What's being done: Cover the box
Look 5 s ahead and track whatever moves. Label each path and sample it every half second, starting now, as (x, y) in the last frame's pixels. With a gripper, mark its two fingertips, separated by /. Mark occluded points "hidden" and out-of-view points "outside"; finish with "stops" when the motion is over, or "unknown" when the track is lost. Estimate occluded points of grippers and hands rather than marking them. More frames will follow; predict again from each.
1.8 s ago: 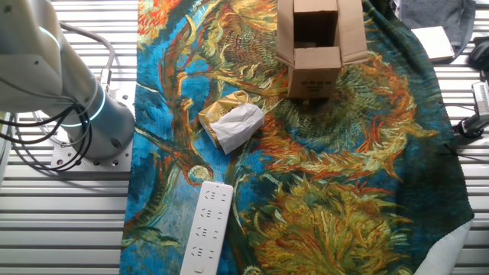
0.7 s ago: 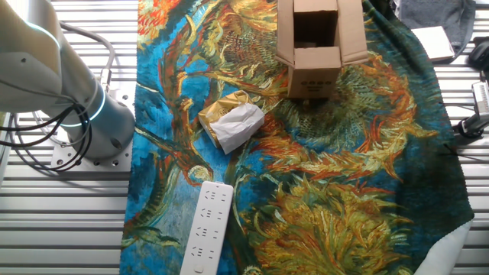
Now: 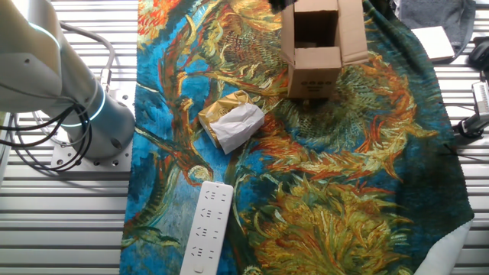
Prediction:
gripper: (279, 13)/(279, 13) (300, 11)/(300, 11) (306, 18)/(306, 18) (310, 27)/(310, 27) (311, 29)/(311, 29) (312, 22)/(312, 22) (313, 17)/(313, 17) (313, 23)/(313, 23) (312, 28)/(312, 28) (313, 21)/(313, 21) (312, 18)/(312, 18)

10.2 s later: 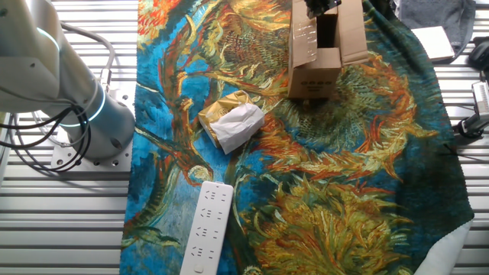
gripper: (312, 18)/(312, 18) (343, 15)/(343, 15) (384, 9)/(384, 9) (387, 20)/(387, 20) (378, 25)/(378, 25) (366, 25)/(366, 25) (355, 23)/(355, 23) (342, 20)/(342, 20) (324, 18)/(327, 22) (322, 16)/(327, 22) (318, 10)/(328, 22)

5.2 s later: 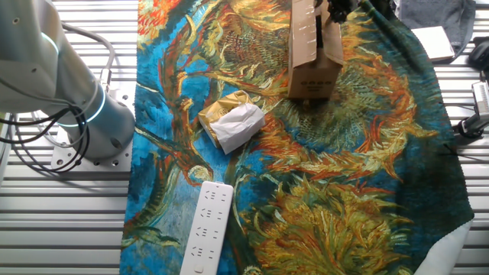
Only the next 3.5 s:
gripper: (318, 8)/(328, 21) (312, 8)/(322, 20) (312, 9)/(322, 20) (313, 15)/(322, 24) (318, 19)/(319, 20) stops

